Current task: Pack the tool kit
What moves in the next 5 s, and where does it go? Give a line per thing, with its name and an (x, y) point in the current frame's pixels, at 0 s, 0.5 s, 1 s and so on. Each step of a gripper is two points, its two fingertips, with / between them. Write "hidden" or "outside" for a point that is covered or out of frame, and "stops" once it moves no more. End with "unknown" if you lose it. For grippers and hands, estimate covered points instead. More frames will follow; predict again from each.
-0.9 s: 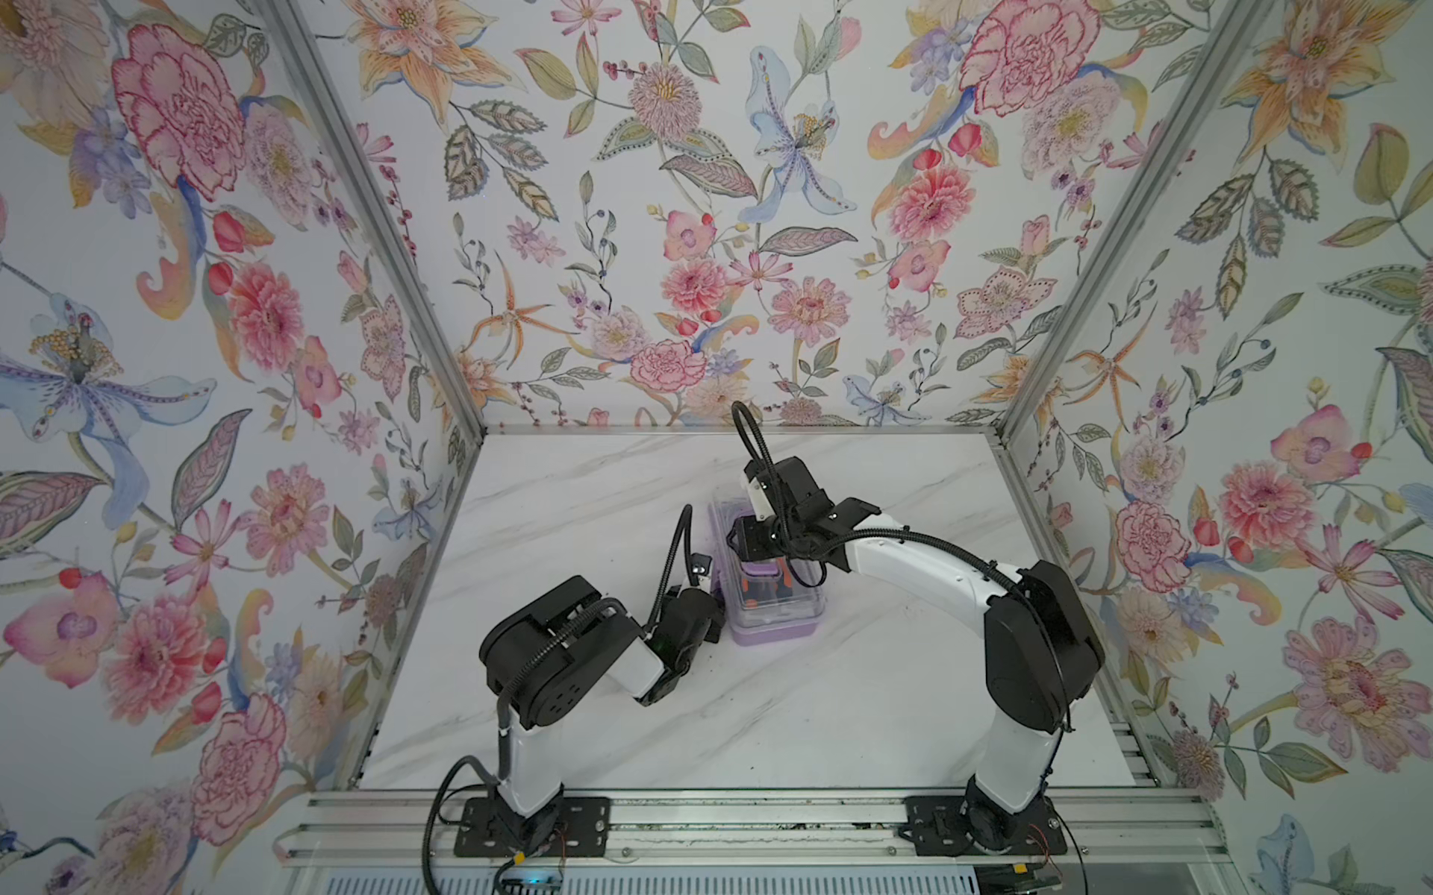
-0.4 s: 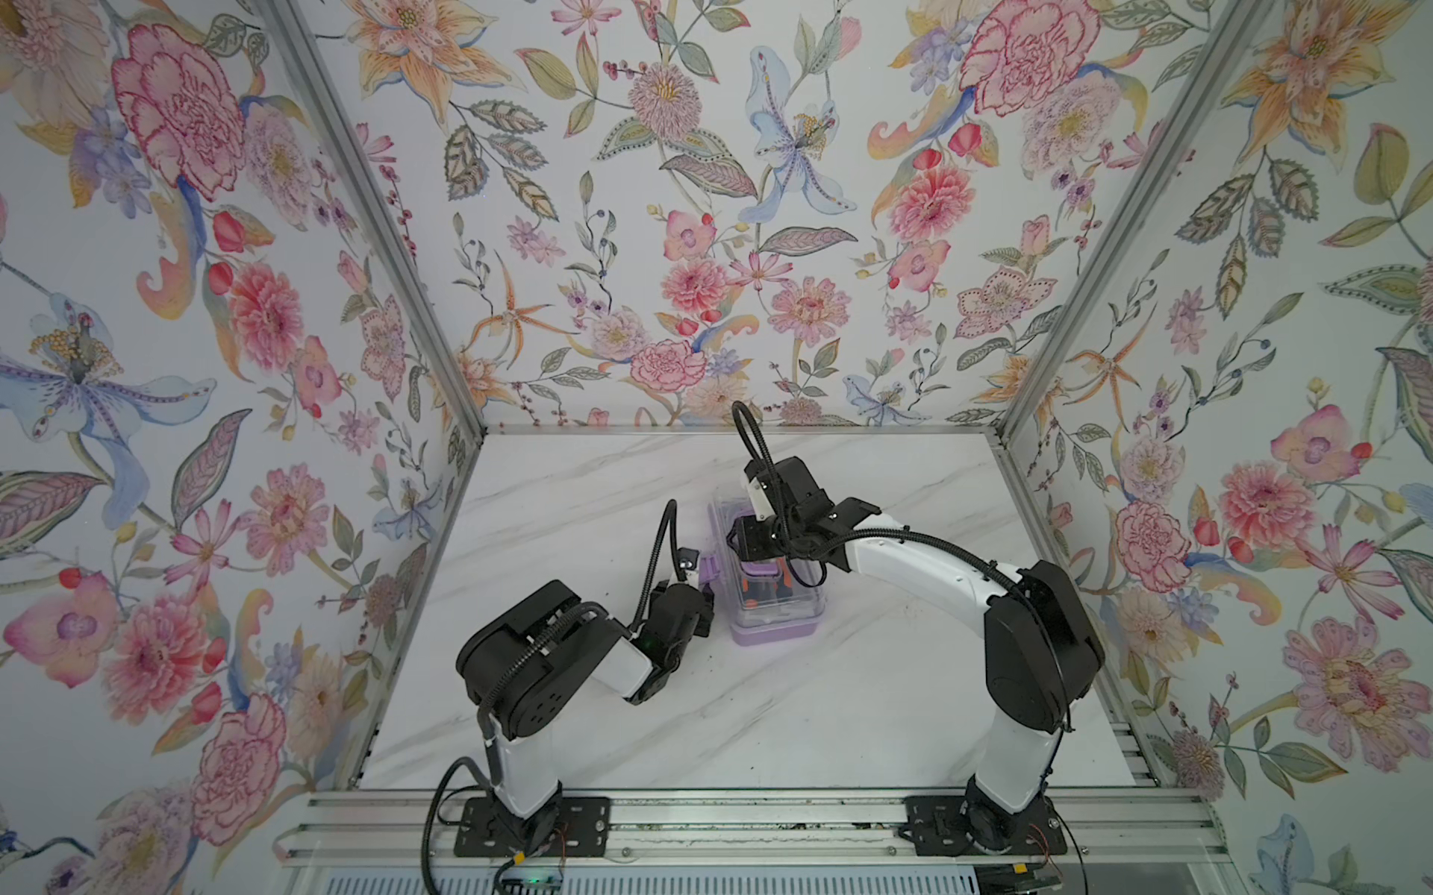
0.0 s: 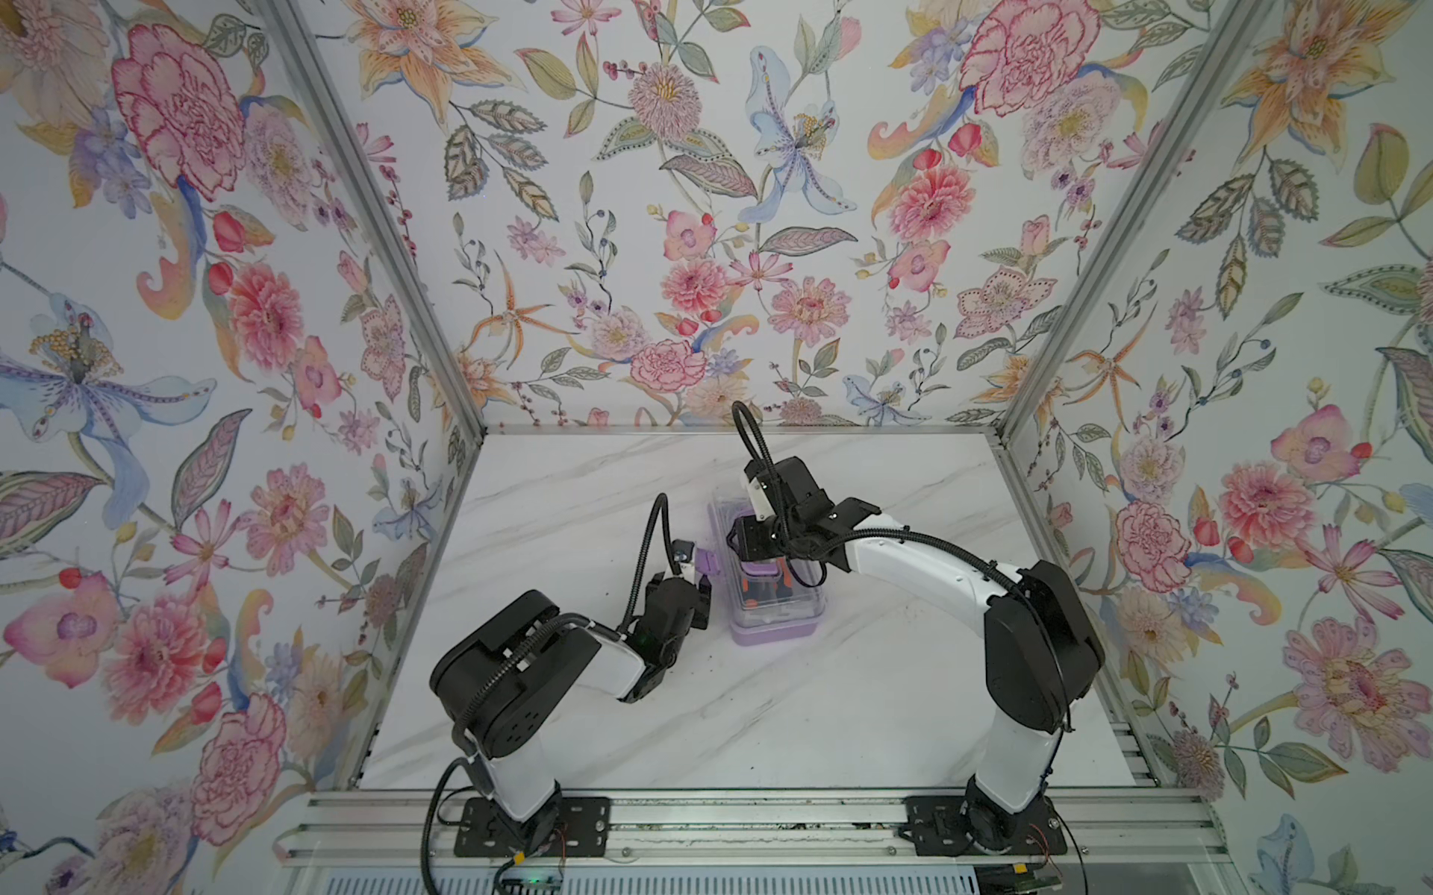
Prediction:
robot's left gripper: (678, 570)/(704, 575) (677, 563)/(704, 567) (683, 554)/(710, 558) (685, 548)/(712, 551) (690, 544)/(716, 546) (713, 552)/(719, 552) (721, 554)/(721, 554) (713, 551)/(720, 551) (680, 558)/(689, 558) (700, 563)/(708, 563) (703, 567)/(710, 567)
robot's right gripper: (729, 541)/(749, 537) (729, 541)/(749, 538) (729, 543)/(748, 539) (728, 543)/(748, 540) (729, 543)/(748, 539) (729, 542)/(747, 539) (731, 541)/(747, 539) (734, 544)/(748, 543) (782, 508)/(797, 508) (838, 521)/(853, 525) (821, 543)/(834, 547)

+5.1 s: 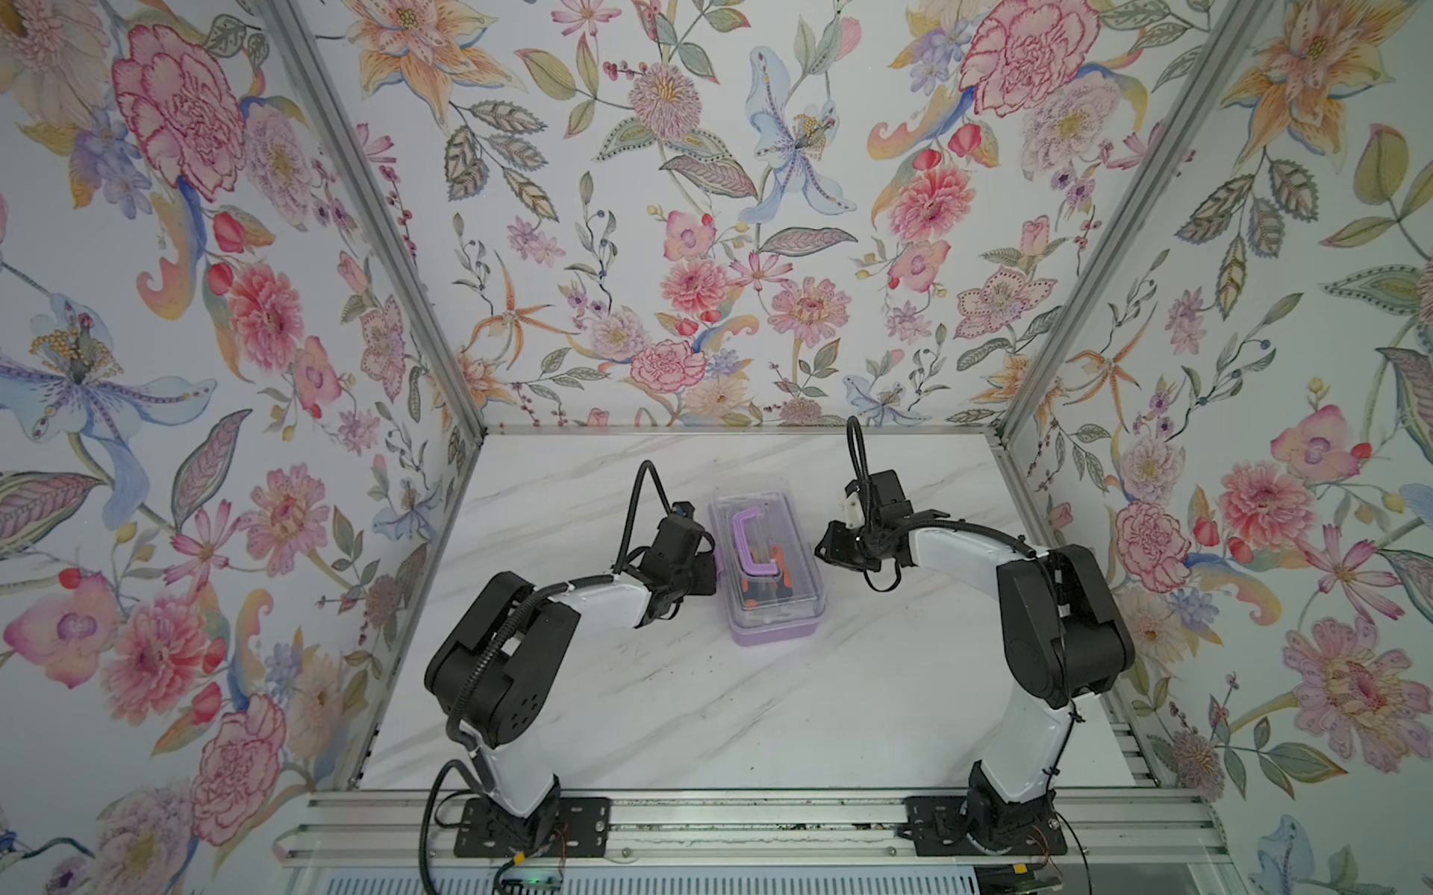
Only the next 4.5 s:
robot's left gripper: (703, 567)/(710, 566) (703, 570)/(710, 570) (701, 570)/(708, 569) (708, 567)/(714, 567) (695, 570)/(712, 570) (642, 523)/(699, 527) (590, 527)/(651, 530) (486, 581)/(544, 563) (506, 586)/(564, 578) (507, 564)/(566, 555)
robot's right gripper: (815, 551)/(828, 555) (799, 562)/(812, 565) (792, 567)/(805, 570) (791, 568)/(802, 571) (798, 564)/(810, 567) (820, 510)/(873, 509) (849, 550)/(906, 543) (857, 547)/(916, 537) (921, 547)/(983, 552) (917, 557)/(973, 560)

